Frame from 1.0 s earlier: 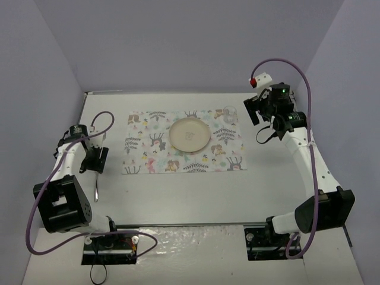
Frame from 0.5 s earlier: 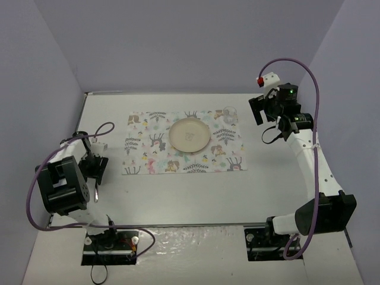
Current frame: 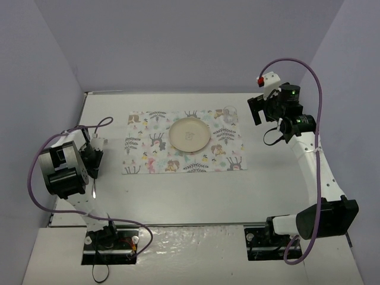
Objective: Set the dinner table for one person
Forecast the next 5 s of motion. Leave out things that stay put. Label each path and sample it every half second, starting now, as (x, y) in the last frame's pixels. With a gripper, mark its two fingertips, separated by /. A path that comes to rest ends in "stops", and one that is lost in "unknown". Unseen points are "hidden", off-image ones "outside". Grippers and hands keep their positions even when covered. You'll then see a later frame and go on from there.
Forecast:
silver fork: (96, 178) (100, 175) (127, 151) (143, 138) (151, 132) (149, 136) (149, 140) stops
robot's left gripper: (94, 178)/(96, 178) (100, 173)/(102, 173) (130, 133)/(132, 134) (147, 132)/(149, 132) (153, 131)/(155, 132) (149, 133)/(151, 133) (149, 137)/(151, 137) (148, 137)/(154, 137) (131, 136)/(139, 136) (98, 139)/(112, 140) (98, 139)/(112, 140)
robot's right gripper: (255, 113)/(278, 103) (253, 119)/(275, 108) (253, 121)/(275, 111) (254, 123)/(275, 113) (255, 126)/(277, 117) (256, 126)/(278, 117) (256, 128)/(278, 119) (258, 125)/(281, 118) (267, 103)/(286, 107) (269, 111)/(285, 118) (273, 115)/(287, 125)

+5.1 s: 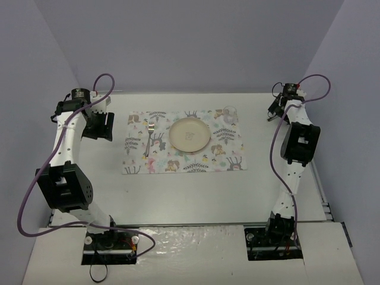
table knife: (281, 115) (282, 114) (281, 115) (281, 119) (280, 127) (270, 132) (243, 139) (224, 145) (219, 138) stops
robot's left gripper: (98, 139)/(112, 140) (99, 140)/(113, 141) (101, 144)/(115, 146) (101, 143)/(115, 144) (102, 143)/(115, 145) (102, 143)/(115, 145) (101, 144)/(115, 145) (100, 146)/(114, 148) (97, 148)/(112, 150) (98, 150)/(112, 151) (98, 152)/(113, 153)
robot's right gripper: (272, 115)/(286, 124) (277, 116)/(278, 117) (276, 123)/(278, 124) (281, 124)/(283, 125) (277, 138)/(279, 138) (273, 131)/(274, 131) (239, 143)/(240, 143) (226, 146)/(227, 145) (218, 141)/(220, 141) stops

